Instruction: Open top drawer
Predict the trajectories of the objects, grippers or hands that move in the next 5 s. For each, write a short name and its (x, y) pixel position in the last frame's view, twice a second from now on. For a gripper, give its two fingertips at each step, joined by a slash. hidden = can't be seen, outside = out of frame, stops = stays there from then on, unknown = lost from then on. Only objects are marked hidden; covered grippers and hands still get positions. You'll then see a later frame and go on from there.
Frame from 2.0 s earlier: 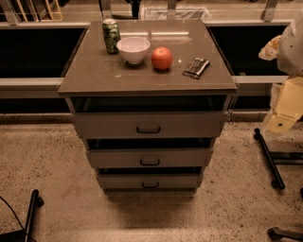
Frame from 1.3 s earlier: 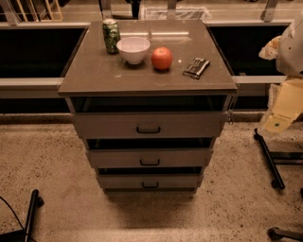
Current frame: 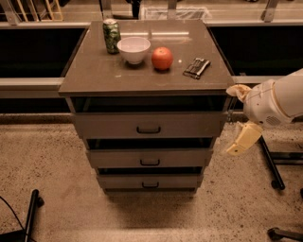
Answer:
robot gripper with yellow fingers: (227, 91)/(223, 154) (215, 98)/(216, 156) (206, 105)/(209, 159) (204, 106)/(206, 156) (201, 107)/(202, 152) (197, 108)/(197, 148) (194, 110)/(192, 143) (194, 114)/(193, 149) (193, 121)/(195, 156) (194, 124)/(198, 162) (194, 124)/(198, 164)

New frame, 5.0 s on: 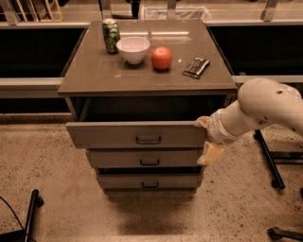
gray drawer with black handle: (149, 123) (149, 123) (149, 123) (149, 123) (149, 125) (149, 128) (149, 131) stops
robot gripper with yellow fingers: (194, 124)/(198, 164) (192, 116)/(195, 152) (190, 114)/(192, 143) (192, 120)/(192, 137) (192, 124)/(194, 142) (194, 131)/(196, 150) (197, 143)/(200, 159) (197, 142)/(201, 161) (195, 133)/(198, 151) (191, 122)/(193, 134) (190, 124)/(191, 130)

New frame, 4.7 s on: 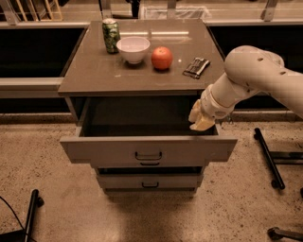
gray drawer with black handle: (149, 131) (149, 131) (149, 133) (149, 137) (149, 141) (149, 143) (149, 145) (149, 148) (149, 152) stops
robot gripper with yellow fingers: (190, 120)/(191, 128) (190, 126)/(191, 131) (189, 134)/(191, 137) (188, 142)/(191, 145) (188, 149)/(192, 153) (188, 153)/(191, 157) (187, 156)/(190, 160) (185, 160)/(188, 164) (183, 167)/(186, 171) (181, 164)/(184, 168) (179, 143)/(182, 148)

